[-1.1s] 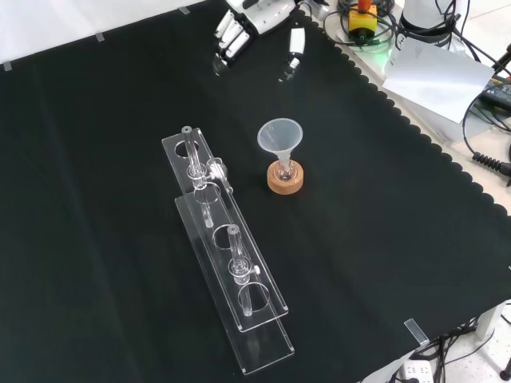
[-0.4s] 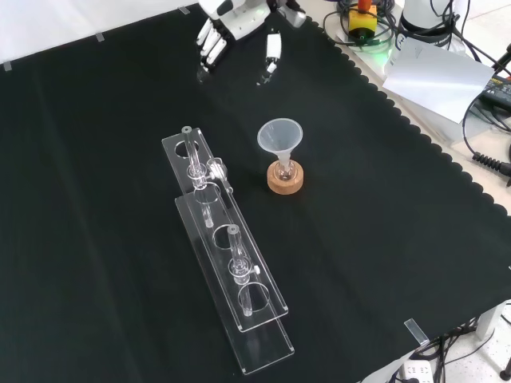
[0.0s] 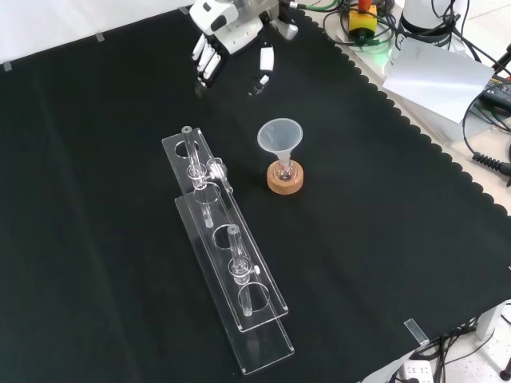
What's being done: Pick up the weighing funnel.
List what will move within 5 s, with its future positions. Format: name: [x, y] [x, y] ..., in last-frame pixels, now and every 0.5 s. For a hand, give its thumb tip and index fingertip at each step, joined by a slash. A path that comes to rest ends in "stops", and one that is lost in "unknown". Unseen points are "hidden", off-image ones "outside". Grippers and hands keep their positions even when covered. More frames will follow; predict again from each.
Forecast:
white five-fingered robot hand: [251, 93]/[199, 94] [246, 122]/[198, 126] [238, 138]/[194, 144] [238, 144]/[197, 150] [239, 148]/[199, 154] [239, 151]/[200, 157] [237, 153]/[199, 158] [236, 156]/[199, 161] [235, 160]/[198, 164] stops

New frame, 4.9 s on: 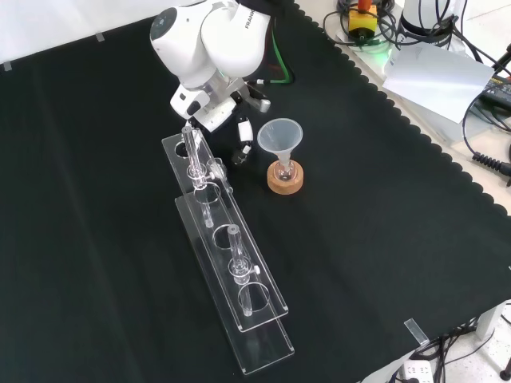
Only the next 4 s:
white five-fingered robot hand: [235, 163]/[199, 166] [237, 164]/[201, 167] [237, 166]/[203, 168] [236, 166]/[205, 168] [235, 168]/[206, 169] [235, 169]/[211, 169] [235, 171]/[214, 169] [235, 170]/[214, 169] [230, 162]/[210, 160]

